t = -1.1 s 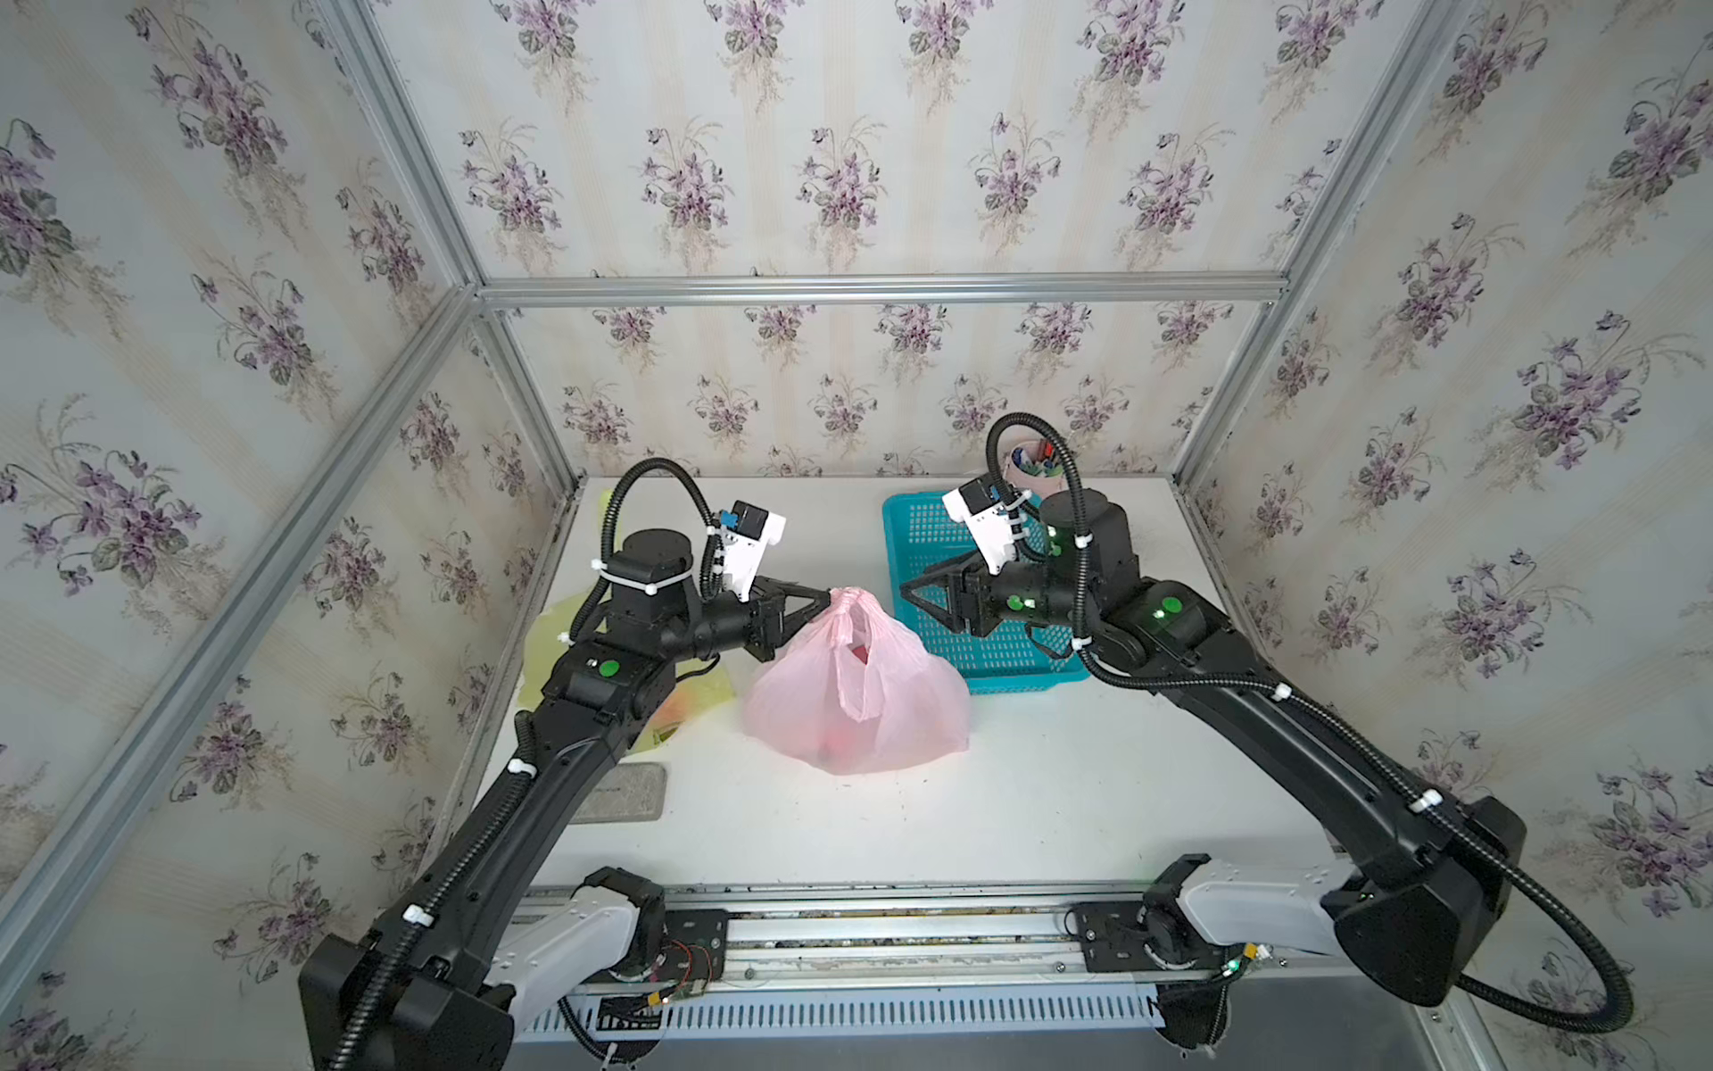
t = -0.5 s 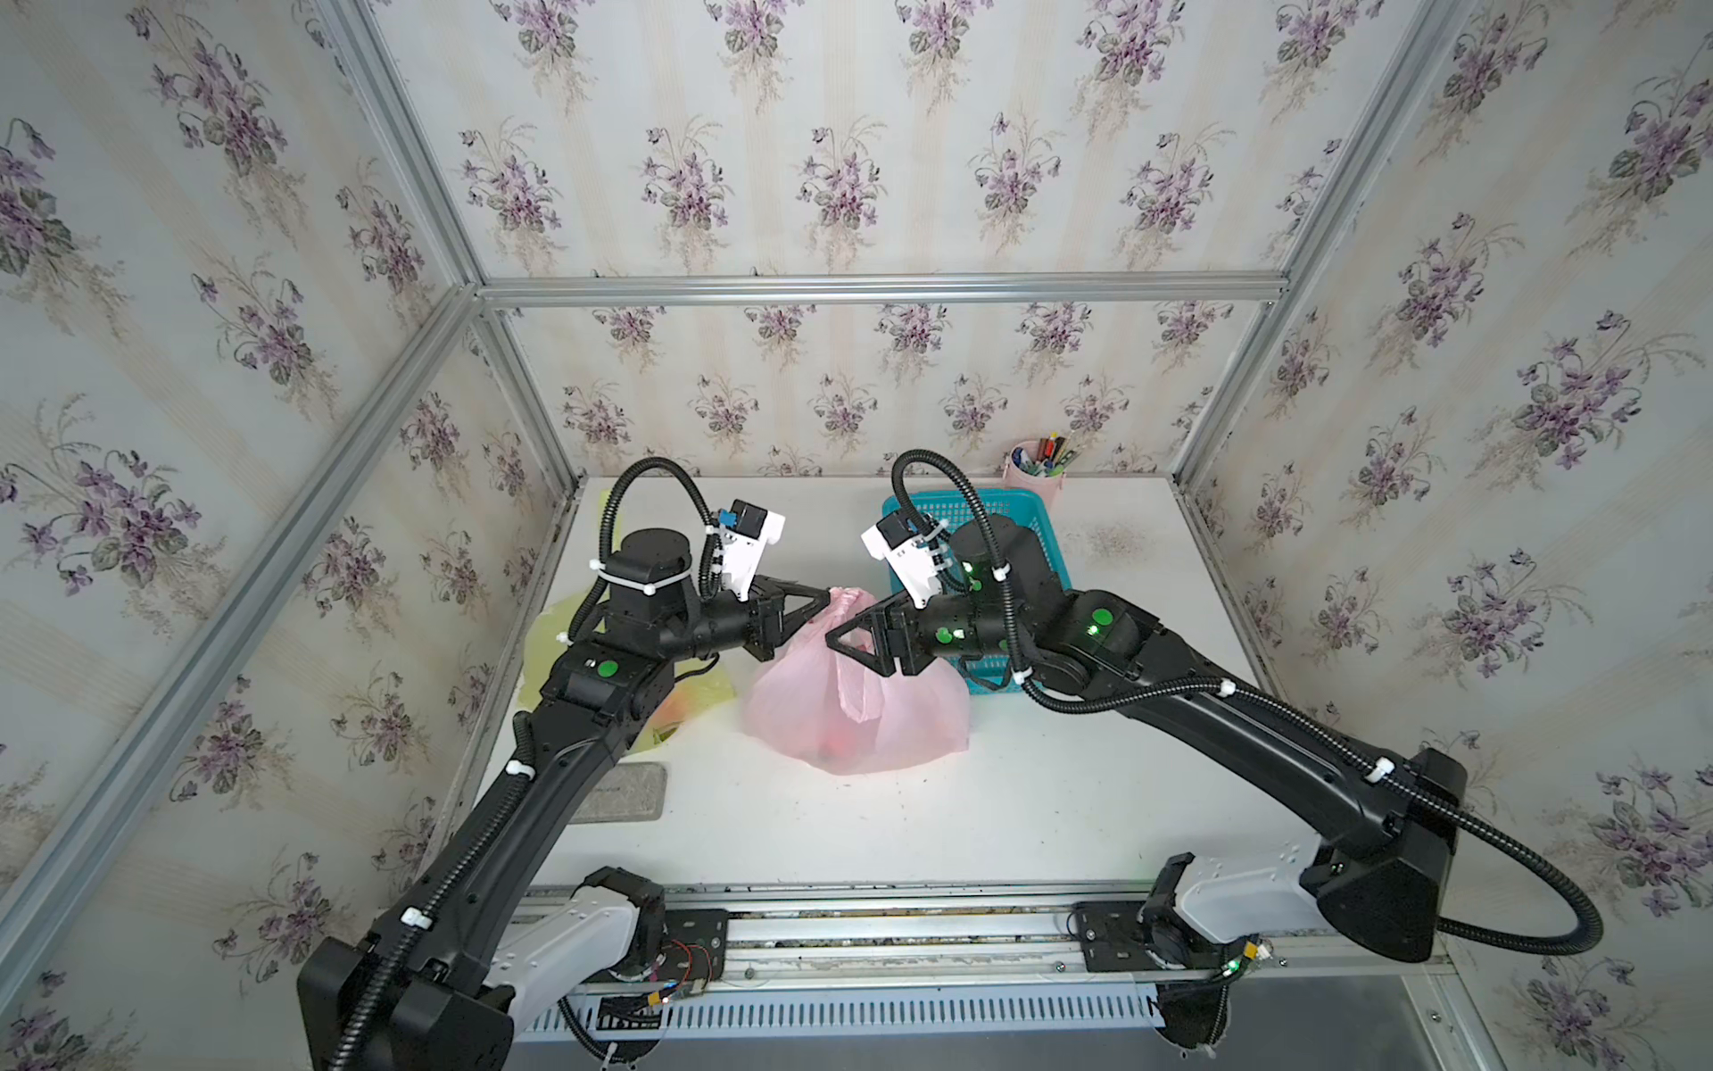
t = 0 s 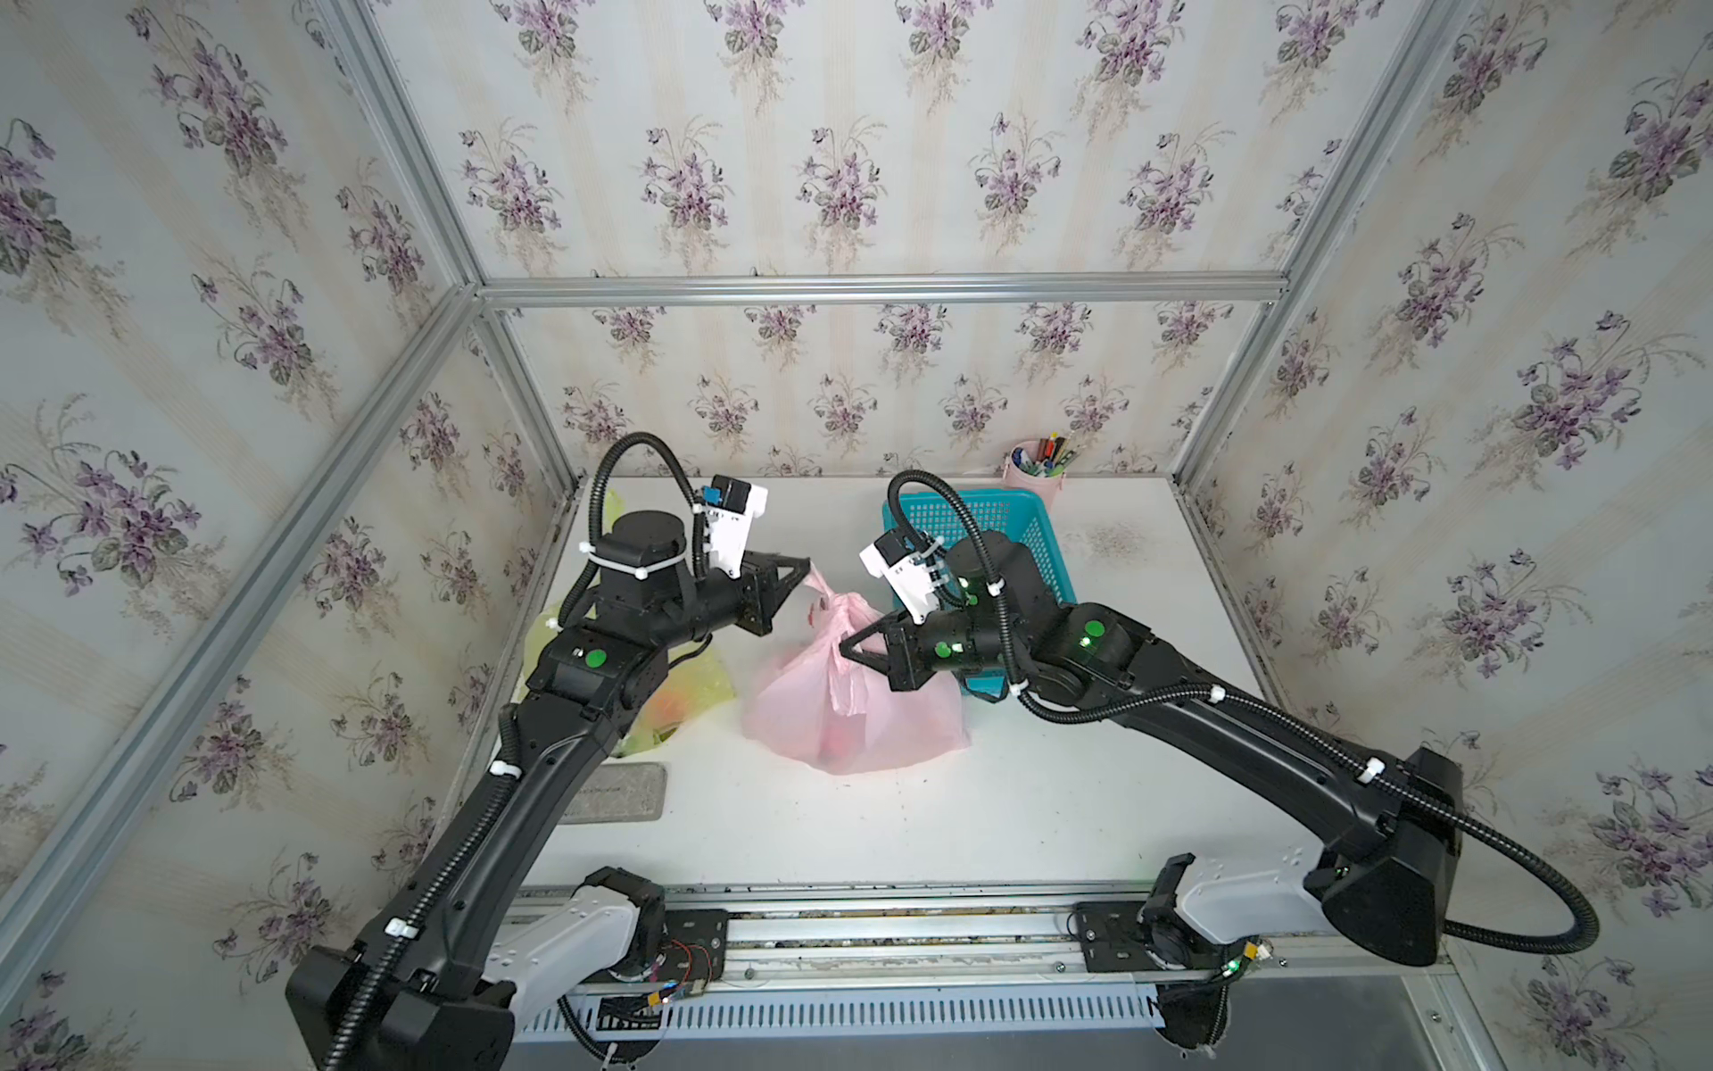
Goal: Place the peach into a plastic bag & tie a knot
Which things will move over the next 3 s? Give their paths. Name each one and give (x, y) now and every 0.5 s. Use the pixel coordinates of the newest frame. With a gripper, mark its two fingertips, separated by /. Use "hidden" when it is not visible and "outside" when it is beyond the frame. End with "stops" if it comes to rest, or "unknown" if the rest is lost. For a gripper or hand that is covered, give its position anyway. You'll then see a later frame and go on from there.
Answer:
pink plastic bag: (854, 688) (792, 659) (765, 693) (754, 697) (763, 713) (772, 725) (775, 724)
yellow plastic bag: (616, 672) (616, 672) (611, 675) (598, 676) (577, 669) (559, 663) (559, 660)
robot's left gripper: (804, 563)/(805, 563) (745, 473)/(746, 474) (692, 494)/(764, 492) (673, 490)/(751, 496) (645, 633)/(713, 632) (656, 637)/(721, 637) (654, 624)/(719, 622)
robot's right gripper: (842, 650)/(843, 650) (875, 709)/(876, 708) (944, 619)/(1006, 609) (1083, 552)/(1159, 562) (1114, 611)/(1183, 629) (1098, 605)/(1164, 620) (1097, 605)/(1164, 619)

